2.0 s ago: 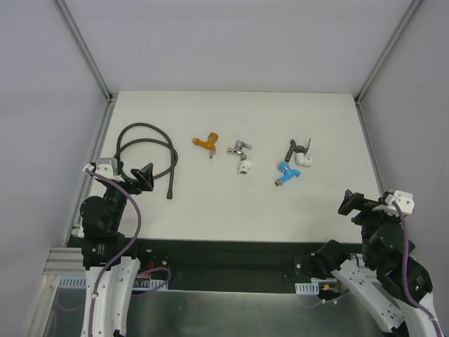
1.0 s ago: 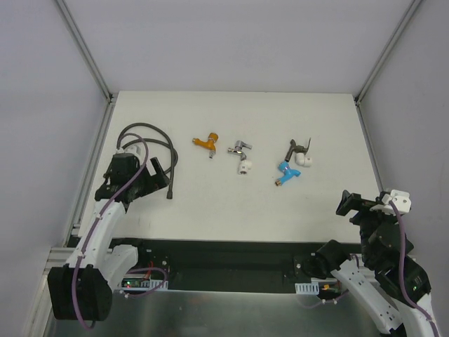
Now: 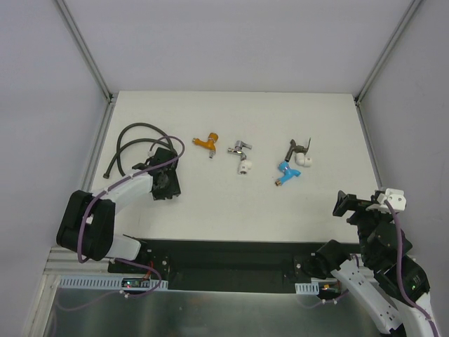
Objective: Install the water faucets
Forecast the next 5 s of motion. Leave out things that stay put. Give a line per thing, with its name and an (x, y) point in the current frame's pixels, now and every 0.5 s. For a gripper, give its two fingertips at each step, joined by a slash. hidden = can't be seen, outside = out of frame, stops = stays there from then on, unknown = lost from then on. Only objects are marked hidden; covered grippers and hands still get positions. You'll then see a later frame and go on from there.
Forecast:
dark flexible hose: (145, 154) (146, 155) (147, 156) (150, 165) (152, 173) (153, 178) (158, 179) stops
robot's left gripper: (166, 196)/(177, 193) (174, 194)/(178, 194) (178, 183)/(183, 184) (183, 181)/(186, 184) (182, 190)/(185, 194) (183, 190)/(186, 194) (166, 169)/(188, 178) (190, 166)/(204, 168) (204, 161)/(211, 161) (214, 165)/(219, 165) (217, 164)/(220, 164)
robot's right gripper: (341, 191)/(372, 195) (333, 191)/(364, 192) (275, 189)/(295, 170) (226, 202)/(231, 172) (201, 195)/(201, 168) (192, 186)/(192, 184) (206, 179)/(207, 177) (214, 177)/(216, 175) (213, 180)/(216, 178) stops

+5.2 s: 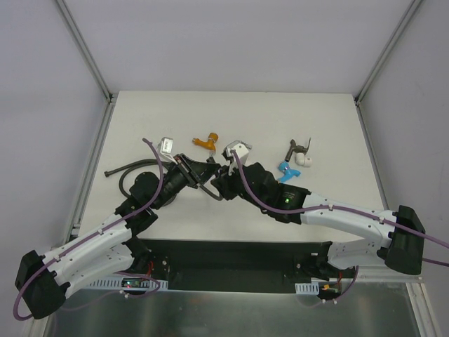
blue faucet: (287, 173) (287, 173) (287, 173) (287, 173) (287, 173) (287, 173) (287, 173) (288, 173) (287, 167) (275, 146) (250, 137)
robot's left gripper: (217, 163)/(219, 164) (211, 160)/(214, 160) (206, 157)/(210, 159) (211, 158)/(215, 162) (217, 184)/(218, 189) (208, 173)/(211, 178) (207, 173)/(210, 178) (208, 174)/(211, 179) (210, 176)/(213, 181) (212, 178)/(215, 183) (215, 179)/(217, 184)
robot's right gripper: (212, 181)/(215, 179) (209, 180)/(211, 178) (203, 187)/(214, 179) (229, 183)/(252, 171) (281, 175)/(308, 176) (287, 177)/(304, 184) (283, 175)/(293, 183) (285, 176)/(292, 182) (288, 178)/(291, 180) (275, 149)/(279, 150) (248, 140)/(251, 138)

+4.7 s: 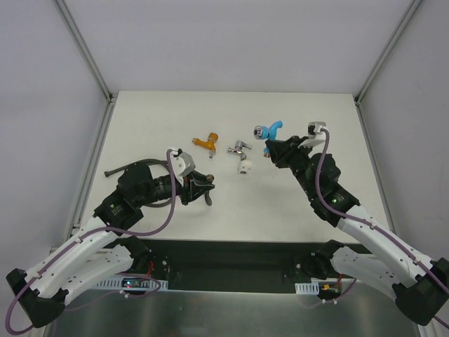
blue faucet: (268, 136) (239, 138) (217, 154) (213, 159) (208, 164) (207, 167) (208, 169) (208, 170) (205, 172) (197, 173) (192, 171)
robot's right gripper: (268, 141)/(271, 141) (239, 142)/(241, 139) (218, 156)/(219, 152) (212, 162)/(213, 157) (208, 166)/(208, 162) (207, 169)/(207, 164) (208, 171)/(208, 166) (208, 172)/(208, 167) (205, 174)/(206, 169) (200, 175)/(201, 170) (194, 173)/(197, 169)

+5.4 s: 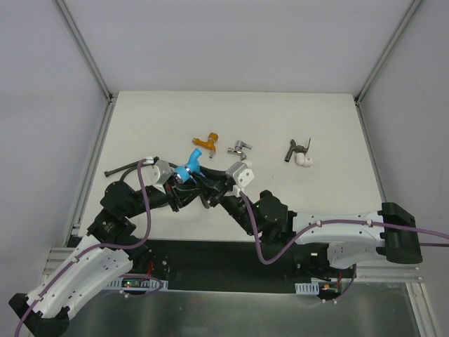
blue faucet: (189, 167) (189, 167) (190, 166) (195, 168) (200, 173) (200, 175) (199, 174) (195, 169) (191, 163) (190, 158) (191, 158)
robot's left gripper: (203, 180)/(205, 185) (202, 179)/(205, 184) (203, 177)/(206, 182) (208, 179)/(210, 184) (213, 186)/(214, 192) (214, 190)/(215, 196) (214, 190)/(215, 196) (211, 184)/(212, 190) (205, 178)/(207, 182) (201, 175)/(204, 179) (201, 175)/(204, 180)
robot's right gripper: (192, 171)/(197, 168) (192, 171)/(197, 168) (194, 184)/(208, 172) (215, 179)/(230, 158) (209, 194)/(214, 167) (202, 191)/(203, 169) (199, 180)/(199, 174) (194, 177)/(196, 170) (190, 168)/(195, 162) stops

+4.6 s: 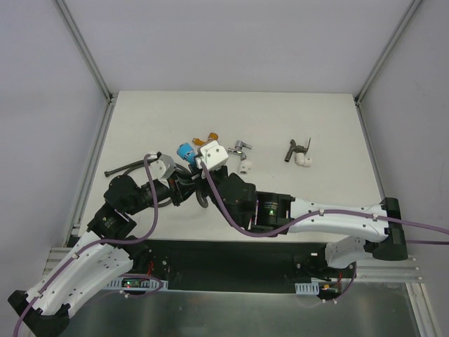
blue faucet: (190, 157) (192, 158) (193, 158) (194, 158) (195, 157) (194, 155) (196, 156) (211, 164) (223, 207) (228, 222) (229, 225)
robot's left gripper: (201, 175)/(204, 179) (201, 175)/(204, 180) (203, 174)/(206, 179) (203, 173)/(206, 178) (202, 171)/(205, 176) (200, 169)/(203, 174) (201, 169)/(204, 173) (213, 180)/(215, 185) (221, 193)/(222, 198) (217, 183)/(219, 188) (218, 186)/(220, 191)
robot's right gripper: (191, 164)/(197, 160) (193, 166)/(199, 163) (196, 168)/(201, 164) (197, 167)/(203, 163) (197, 166)/(203, 162) (195, 166)/(202, 162) (195, 169)/(215, 157) (224, 174)/(243, 149) (242, 202)/(247, 169) (231, 193)/(241, 172) (215, 187)/(223, 174)

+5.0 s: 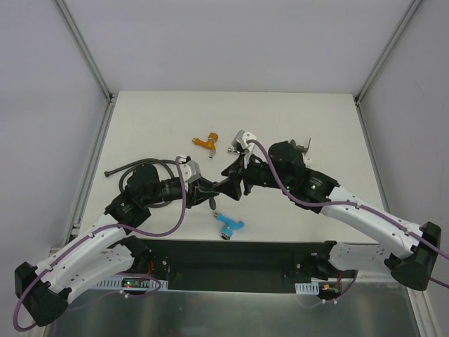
robot's left gripper: (218, 186)/(220, 191) (217, 186)/(219, 191) (217, 185)/(218, 190) (214, 182)/(216, 187) (215, 179)/(217, 184) (212, 178)/(214, 183) (212, 176)/(215, 182) (209, 170)/(218, 188) (210, 171)/(216, 185) (211, 173)/(215, 183) (212, 176)/(215, 181)
robot's right gripper: (214, 187)/(221, 174) (210, 185)/(217, 175) (208, 185)/(214, 177) (208, 181)/(210, 178) (208, 178)/(211, 175) (207, 180)/(211, 175) (210, 175)/(212, 173) (211, 174)/(213, 172) (207, 178)/(209, 175) stops

